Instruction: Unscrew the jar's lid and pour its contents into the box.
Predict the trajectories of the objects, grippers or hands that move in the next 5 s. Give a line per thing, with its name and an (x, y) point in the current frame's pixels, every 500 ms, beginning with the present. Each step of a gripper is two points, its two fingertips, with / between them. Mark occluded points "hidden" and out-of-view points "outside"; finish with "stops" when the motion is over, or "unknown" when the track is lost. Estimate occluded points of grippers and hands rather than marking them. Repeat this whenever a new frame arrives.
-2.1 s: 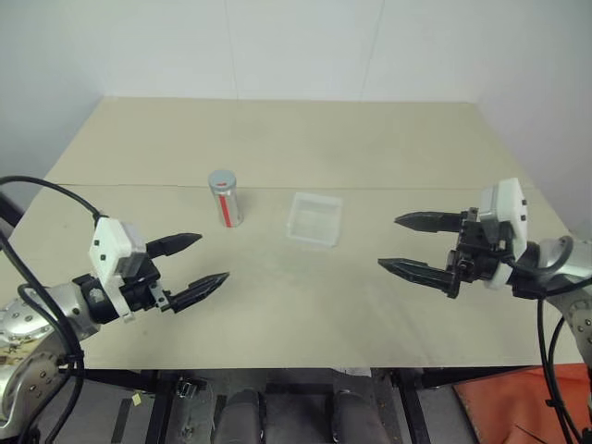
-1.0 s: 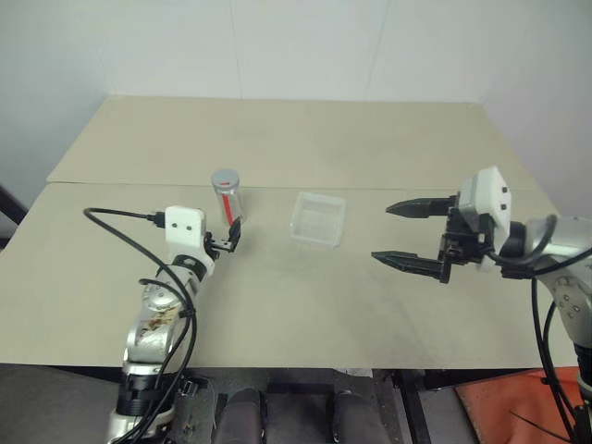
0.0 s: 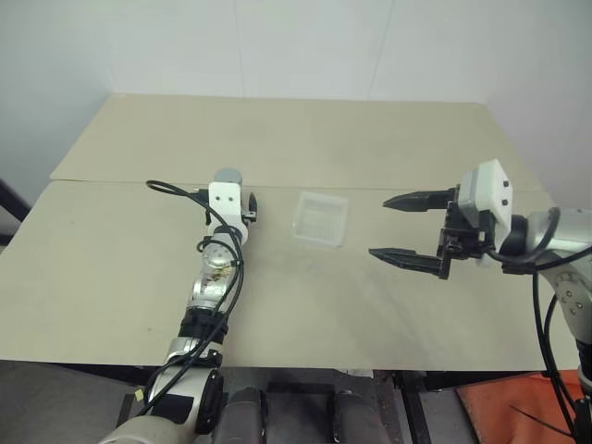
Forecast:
silver jar with red stripe: (232, 199) (231, 195) (245, 199) (275, 215) (282, 221) (284, 238) (280, 266) (259, 253) (267, 201) stops
gray lid with red arrow: (228, 178) (227, 173) (241, 173) (272, 186) (281, 192) (284, 211) (284, 242) (257, 225) (265, 174) stops
left gripper: (212, 189)/(253, 191) (219, 186)/(245, 193) (242, 189)/(263, 207) (279, 204)/(292, 227) (288, 206)/(298, 231) (290, 224)/(298, 253) (289, 256)/(291, 288) (270, 239)/(273, 270) (265, 190)/(285, 208) stops
right gripper: (382, 204)/(368, 251) (372, 194)/(357, 241) (329, 174)/(313, 220) (286, 164)/(269, 205) (277, 172)/(259, 201) (272, 190)/(269, 226) (262, 225)/(283, 265) (295, 183)/(296, 229) (305, 154)/(274, 187) (288, 153)/(253, 184) (283, 157)/(248, 185)

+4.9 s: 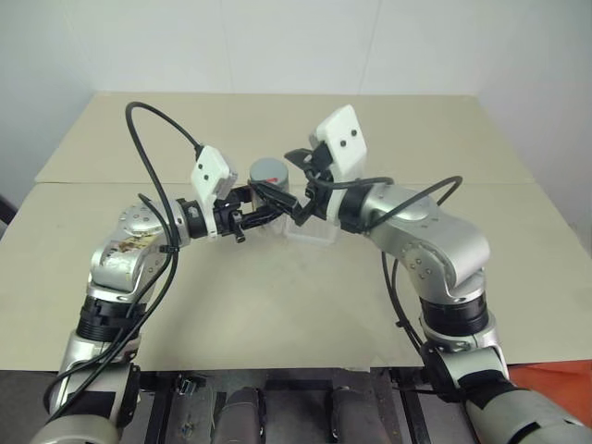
silver jar with red stripe: (271, 199) (266, 205) (254, 212) (254, 210) (261, 208) (264, 209) (262, 211) (258, 208) (262, 211) stops
gray lid with red arrow: (269, 173) (265, 180) (252, 185) (251, 183) (258, 181) (261, 183) (259, 185) (255, 181) (258, 184) stops
left gripper: (267, 188)/(287, 207) (266, 196)/(281, 217) (259, 200)/(272, 221) (258, 198)/(272, 220) (264, 197)/(278, 218) (267, 200)/(282, 220) (266, 201)/(280, 222) (263, 197)/(277, 219) (265, 201)/(278, 224) (268, 200)/(281, 223) (270, 199)/(283, 221)
right gripper: (283, 155)/(248, 182) (282, 162)/(250, 194) (309, 159)/(277, 189) (302, 163)/(272, 196) (266, 160)/(236, 195) (264, 155)/(232, 188) (277, 167)/(248, 202) (300, 162)/(268, 195) (312, 156)/(280, 187) (301, 161)/(272, 196) (289, 167)/(262, 207)

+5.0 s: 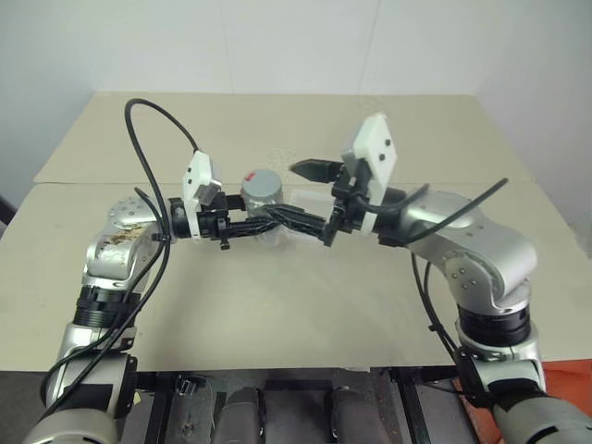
left gripper: (270, 199)/(283, 221) (274, 202)/(285, 224) (274, 202)/(285, 224) (273, 202)/(284, 225) (273, 202)/(283, 225) (272, 203)/(283, 226) (272, 203)/(283, 226) (272, 203)/(283, 226) (270, 203)/(281, 226) (270, 204)/(281, 227) (268, 209)/(279, 234)
right gripper: (289, 167)/(262, 207) (276, 159)/(247, 194) (274, 162)/(245, 196) (279, 167)/(251, 202) (278, 169)/(253, 204) (271, 169)/(245, 205) (267, 162)/(240, 199) (270, 163)/(244, 200) (272, 166)/(247, 203) (268, 172)/(250, 204) (265, 177)/(248, 210)

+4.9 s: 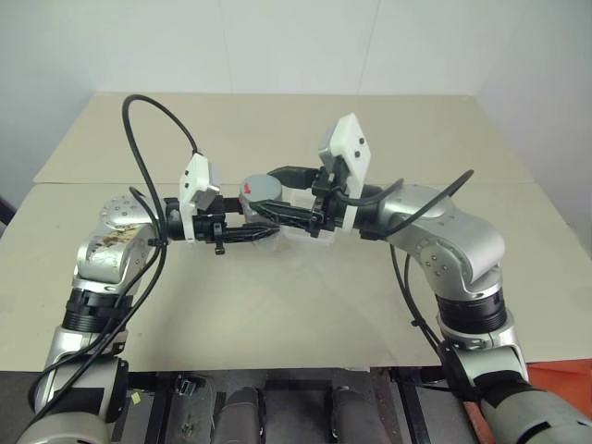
silver jar with red stripe: (263, 215) (260, 238) (260, 246) (252, 207) (267, 188) (295, 175) (323, 163) (309, 130) (264, 131) (245, 166) (251, 196)
gray lid with red arrow: (261, 190) (264, 201) (304, 176) (360, 203) (374, 219) (377, 222) stops
left gripper: (268, 204)/(280, 228) (269, 226)/(275, 254) (267, 235)/(273, 261) (253, 197)/(269, 219) (268, 180)/(286, 196) (299, 168)/(313, 180) (330, 156)/(340, 163) (313, 121)/(326, 124) (258, 121)/(279, 129) (233, 157)/(259, 166) (235, 191)/(260, 198)
right gripper: (266, 173)/(249, 204) (267, 184)/(254, 217) (306, 162)/(292, 191) (363, 194)/(348, 208) (374, 204)/(359, 221) (374, 202)/(359, 223) (375, 199)/(359, 226) (374, 200)/(357, 228) (371, 187)/(352, 216) (371, 179)/(350, 208) (373, 183)/(352, 211)

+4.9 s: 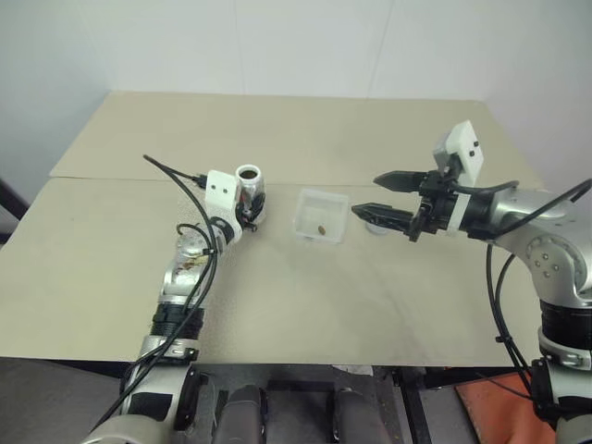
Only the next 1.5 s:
left gripper: (238, 189)/(264, 193) (223, 202)/(247, 219) (207, 214)/(230, 245) (188, 217)/(205, 265)
right gripper: (373, 180)/(351, 208) (376, 193)/(356, 222) (379, 205)/(360, 237) (385, 216)/(369, 251)

